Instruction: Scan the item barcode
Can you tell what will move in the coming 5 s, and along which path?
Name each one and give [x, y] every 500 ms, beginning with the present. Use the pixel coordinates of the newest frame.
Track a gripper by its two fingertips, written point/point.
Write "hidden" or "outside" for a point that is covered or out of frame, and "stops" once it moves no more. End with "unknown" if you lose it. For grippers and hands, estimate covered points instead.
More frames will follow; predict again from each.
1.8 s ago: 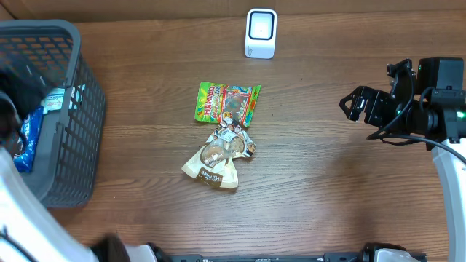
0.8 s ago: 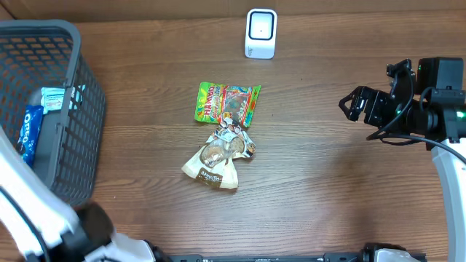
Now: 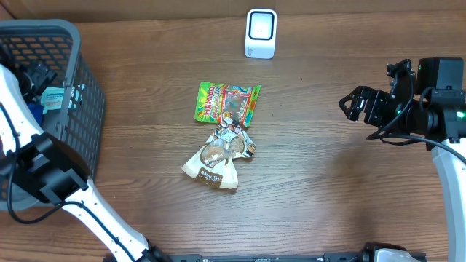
light teal packet: [63, 98] [63, 98] [64, 98] hidden hidden [39, 55] [127, 94] [204, 130] [206, 135] stops
robot's left gripper: [31, 110]/[51, 81] [48, 109]/[64, 80] [62, 118]/[75, 91] [70, 109]/[71, 108] [43, 86]/[44, 85] [54, 65]/[57, 63] [173, 92]/[176, 91] [196, 130]/[214, 132] [181, 93]/[214, 95] [56, 74]/[101, 55] outside/[13, 79]

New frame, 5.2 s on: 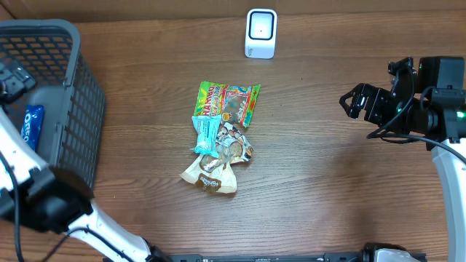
grey plastic basket: [44, 114] [43, 113] [42, 112] [42, 111] [42, 111] [42, 111] [42, 111] [42, 111] [41, 101] [41, 96] [42, 95]
blue Oreo pack: [28, 138] [28, 138] [28, 138] hidden hidden hidden hidden [33, 138] [24, 130] [20, 125] [23, 123]
robot's left gripper: outside/[27, 88] [22, 129]/[51, 111] [19, 132]/[47, 116] [32, 143]/[52, 134] [31, 141]/[50, 134] [10, 130]/[47, 123] [28, 128]/[55, 121] [51, 131]/[51, 131] [69, 110]/[71, 109] [47, 108]/[74, 99] [42, 104]/[69, 94]

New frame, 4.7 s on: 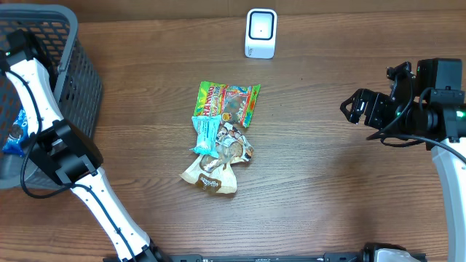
blue Oreo pack: [20, 124] [24, 121] [25, 120] [25, 120] [27, 121] [31, 122] [46, 119] [42, 82] [57, 54] [116, 74] [167, 95]
robot's left gripper: [46, 108]/[72, 99] [13, 85]/[44, 72] outside outside/[30, 98] [15, 119]/[47, 115] [29, 118]/[47, 112] [60, 113]/[61, 112] [56, 78]/[56, 78] [58, 26]/[59, 26] [128, 64]/[128, 64] [179, 85]/[179, 85]

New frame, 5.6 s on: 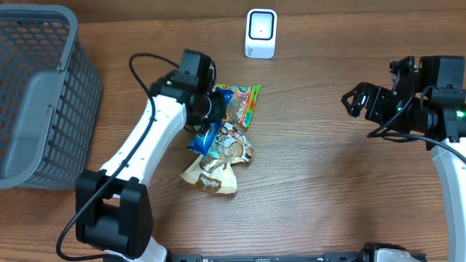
blue Oreo pack: [211, 122] [224, 137] [221, 143] [221, 143] [221, 143] [221, 143] [221, 143] [221, 143] [221, 144] [221, 146] [216, 120]
beige and brown snack pouch: [218, 159] [218, 159] [218, 166] stops
robot's left gripper: [218, 114]/[218, 114] [228, 128]/[233, 127] [218, 124]/[250, 119] [179, 72]/[219, 70] [149, 68]/[190, 62] [127, 70]/[168, 60] [130, 78]/[170, 70] [140, 78]/[178, 69] stops
robot's right gripper: [343, 99]/[376, 111] [343, 98]/[376, 109] [344, 95]/[377, 105] [343, 90]/[375, 100] [315, 84]/[341, 95] [252, 110]/[277, 117] [220, 129]/[242, 134] [221, 129]/[241, 134] [221, 133]/[236, 137] [226, 143]/[226, 143] [225, 115]/[225, 115]

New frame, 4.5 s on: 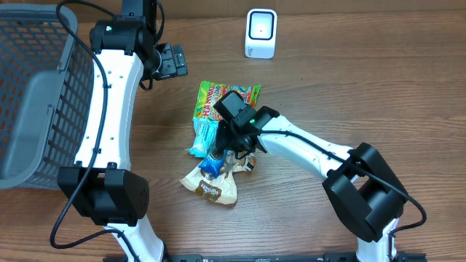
blue Oreo pack: [221, 146] [216, 120] [234, 100] [245, 79] [256, 58] [272, 85] [288, 112] [300, 133] [301, 130] stops
robot's left gripper: [141, 78]/[178, 69] [141, 78]/[178, 69] [141, 78]/[179, 69] [145, 78]/[182, 69] [147, 78]/[183, 69] [147, 79]/[184, 69] [147, 75]/[184, 65] [144, 61]/[183, 55] [121, 44]/[167, 39] [124, 48]/[169, 43] [124, 48]/[169, 43]
robot's right gripper: [226, 143]/[226, 143] [225, 115]/[225, 115] [237, 96]/[237, 96] [245, 90]/[245, 90] [258, 52]/[258, 52] [273, 40]/[273, 40] [273, 99]/[273, 99] [308, 129]/[308, 129] [290, 129]/[313, 126] [295, 134]/[317, 135] [297, 143]/[315, 143]

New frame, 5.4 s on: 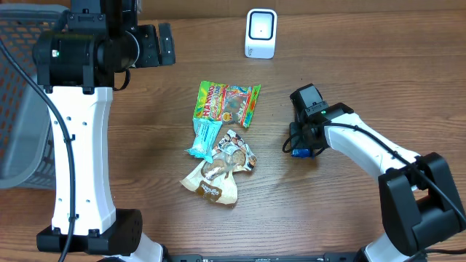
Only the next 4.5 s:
blue Oreo pack: [301, 127] [289, 104] [279, 86] [279, 90] [278, 94] [283, 49] [291, 27] [286, 37] [273, 33] hidden
robot's right gripper: [303, 140]/[306, 140] [277, 130]/[279, 131] [292, 88]/[292, 89] [291, 105]/[291, 105] [293, 92]/[293, 92] [301, 48]/[301, 48] [313, 27]/[313, 27] [299, 42]/[299, 42] [276, 42]/[276, 42] [262, 13]/[262, 13]

